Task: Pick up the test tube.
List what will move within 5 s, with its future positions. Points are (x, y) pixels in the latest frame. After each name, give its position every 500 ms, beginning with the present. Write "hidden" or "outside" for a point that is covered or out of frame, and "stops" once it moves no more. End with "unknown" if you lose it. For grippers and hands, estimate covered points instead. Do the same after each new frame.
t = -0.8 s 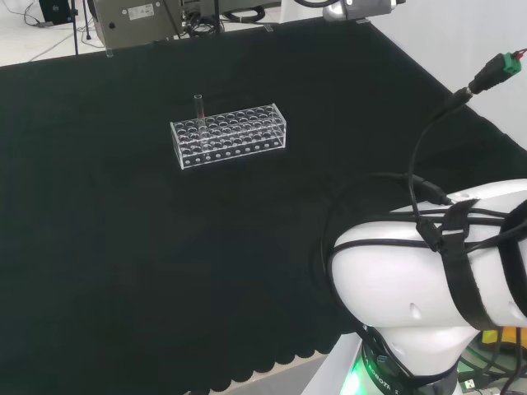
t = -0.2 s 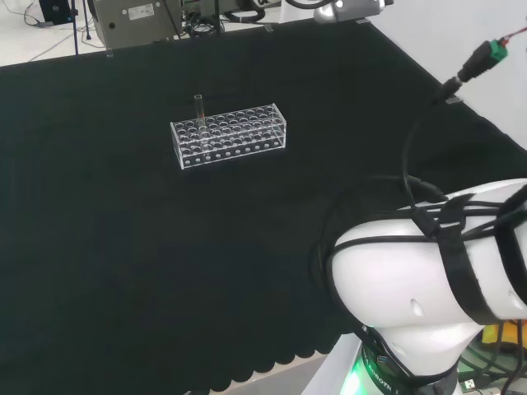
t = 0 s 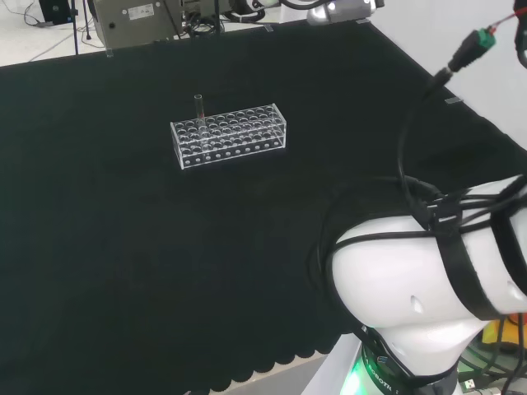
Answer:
robot's hand: outside outside (207, 16) (195, 34) (188, 50) (184, 71) (186, 91) (186, 105) (187, 107) (186, 110) (186, 113)

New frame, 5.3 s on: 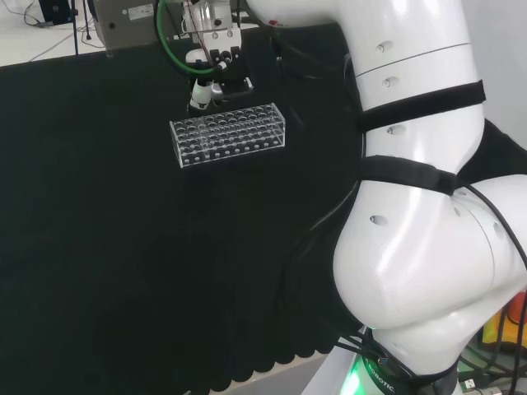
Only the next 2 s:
clear test tube: (201, 121) (199, 123) (198, 117) (197, 111) (195, 105)
robot's hand: (185, 109) (183, 113) (183, 106) (180, 102) (179, 92)

